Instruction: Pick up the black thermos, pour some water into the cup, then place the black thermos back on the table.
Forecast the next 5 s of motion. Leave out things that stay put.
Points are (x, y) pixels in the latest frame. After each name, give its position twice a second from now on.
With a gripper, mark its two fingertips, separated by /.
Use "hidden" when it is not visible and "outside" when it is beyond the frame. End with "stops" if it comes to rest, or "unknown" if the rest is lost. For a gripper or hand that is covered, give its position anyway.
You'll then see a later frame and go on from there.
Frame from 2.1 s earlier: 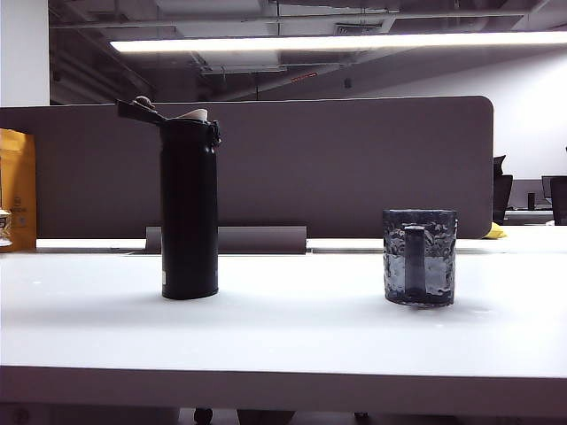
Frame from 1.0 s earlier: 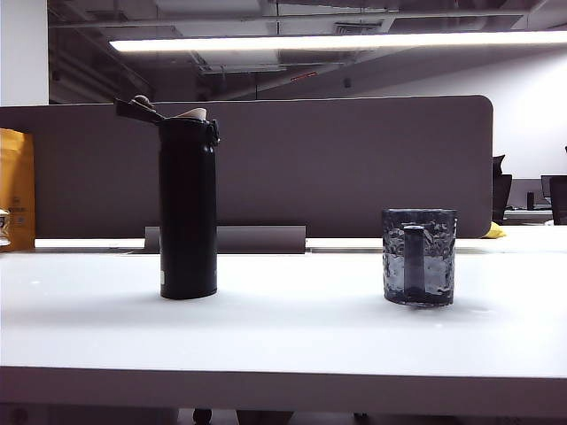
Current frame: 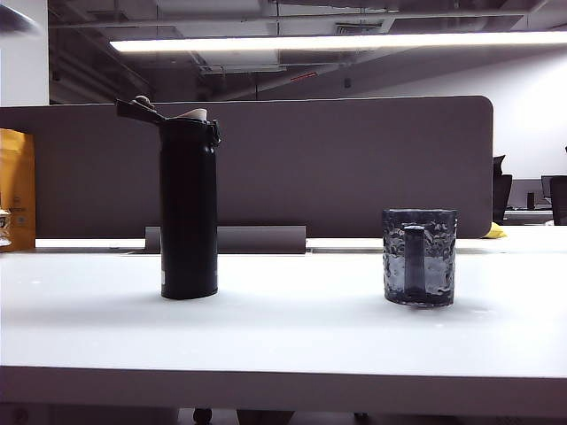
black thermos: (187, 204) (187, 204) (187, 204) (187, 204) (189, 204) (193, 203) (236, 195) (321, 187) (341, 168) (348, 155) (356, 134)
robot's left gripper: (35, 19)/outside (90, 110)/(149, 86) (117, 174)/(175, 158) (131, 204)/(188, 194) (170, 206)/(221, 195) (184, 214)/(226, 206) (264, 152)/(297, 152) (318, 181)/(327, 218) (341, 151)/(335, 193) (353, 126)/(341, 169) (367, 112)/(351, 156)
robot's right gripper: outside outside outside outside/(391, 34) (322, 5)/(386, 44) (324, 11)/(387, 50) (473, 61)/(476, 62) (482, 124)/(485, 125) (481, 133)/(484, 133) (494, 155)/(497, 155) (493, 164)/(496, 164)

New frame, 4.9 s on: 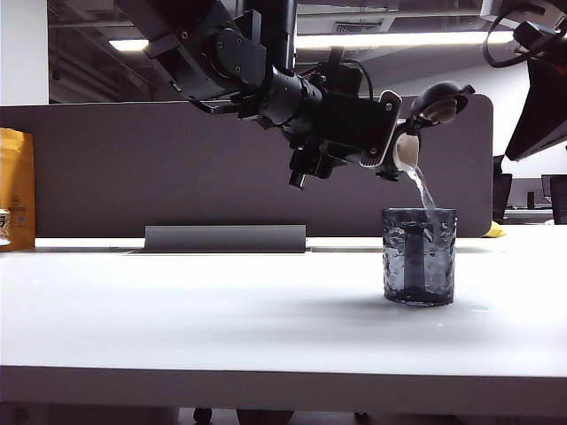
black thermos: (356, 134) (356, 135) (350, 136) (312, 118) (217, 79) (163, 159) (171, 202) (177, 203) stops
robot's left gripper: (364, 112)/(349, 156) (367, 111)/(351, 155) (367, 110)/(352, 155) (315, 127)/(334, 162) (194, 59)/(233, 57) (153, 171)/(192, 168) (162, 209)/(201, 206) (160, 209)/(210, 202) (126, 122)/(126, 122) (42, 56)/(44, 54) outside
robot's right gripper: (493, 159)/(496, 160) (499, 173)/(502, 174) (499, 174)/(502, 174) (474, 154)/(477, 155) (401, 28)/(404, 30) (253, 97)/(256, 99) (258, 114)/(261, 116) (276, 112)/(279, 114) (431, 41)/(434, 43) (463, 101)/(466, 103) (463, 169)/(466, 170)

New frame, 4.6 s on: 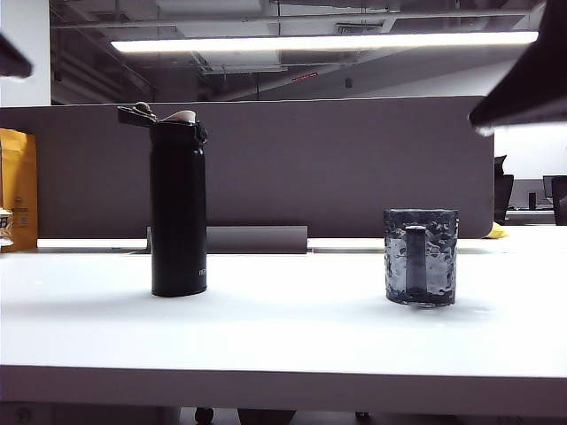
robot's left gripper: (19, 63)/(20, 62) outside outside outside outside outside outside outside outside outside outside
robot's right gripper: (460, 116)/(463, 118) (469, 201)/(472, 202) (471, 243)/(474, 245) (479, 267)/(482, 269) (480, 268)/(483, 270) (497, 163)/(500, 165) (554, 88)/(557, 91) outside outside outside outside

